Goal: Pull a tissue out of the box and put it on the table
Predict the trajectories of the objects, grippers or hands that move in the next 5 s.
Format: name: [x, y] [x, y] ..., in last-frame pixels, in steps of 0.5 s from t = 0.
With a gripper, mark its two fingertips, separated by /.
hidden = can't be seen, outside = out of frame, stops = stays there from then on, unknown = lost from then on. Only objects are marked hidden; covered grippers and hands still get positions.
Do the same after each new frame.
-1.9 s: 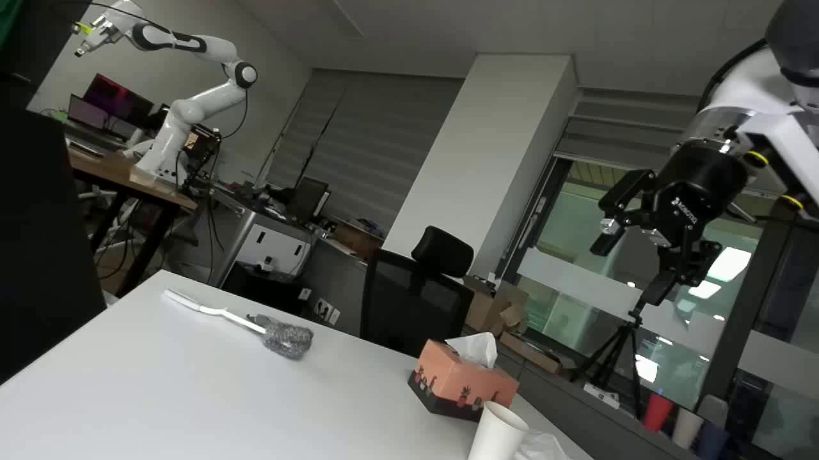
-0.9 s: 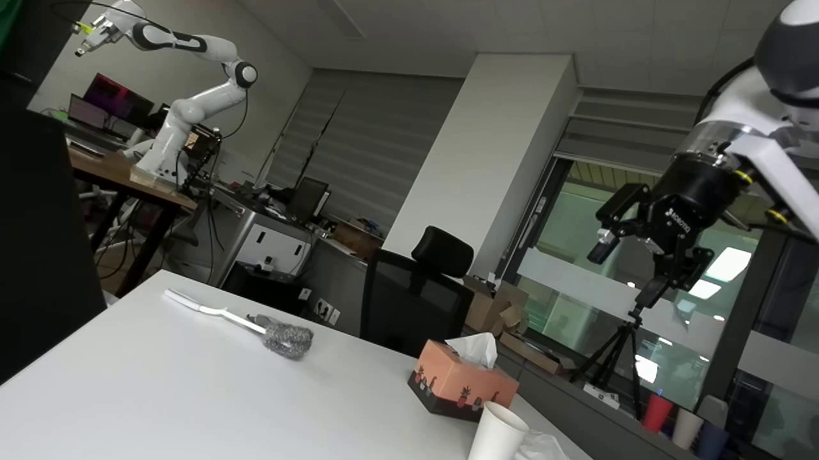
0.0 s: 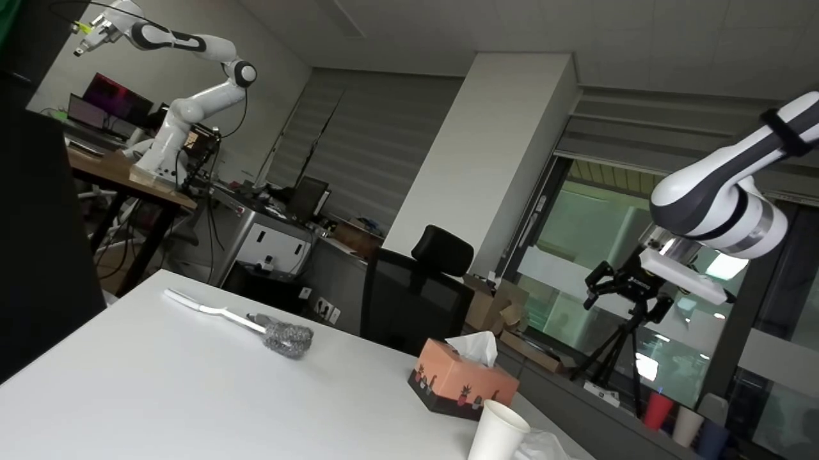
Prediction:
gripper: [626, 329]/[588, 309] [622, 330]/[584, 310] [622, 330]/[584, 311] [594, 330]/[561, 313] [565, 345]/[538, 336] [562, 342]/[544, 335] [564, 344]/[550, 334] [564, 344]/[550, 334] [558, 343]/[545, 333] [519, 340]/[509, 331] [497, 344]/[486, 339]

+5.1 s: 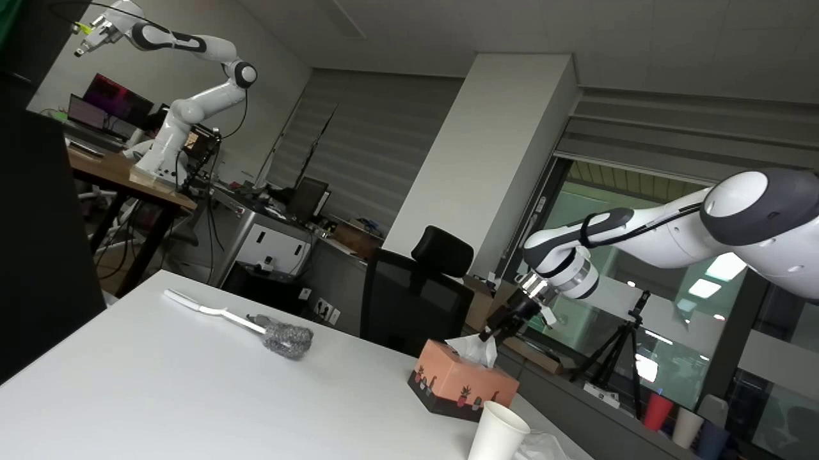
white tissue: [475, 350] [475, 350] [476, 349] [486, 342] [513, 336] [539, 329] [567, 351] [597, 399] [597, 426] [560, 422] [543, 446]
orange tissue box: [462, 382] [462, 382] [462, 382] [464, 382] [470, 383] [476, 384] stops
gripper: [494, 345]/[483, 341] [489, 346]/[480, 345] [494, 351]/[490, 351] [505, 343]/[505, 343] [528, 319]/[528, 319] [558, 304]/[558, 304] [609, 333]/[608, 333] [633, 377]/[633, 377] [608, 403]/[608, 403] [572, 397]/[572, 395] [555, 401]/[553, 396]

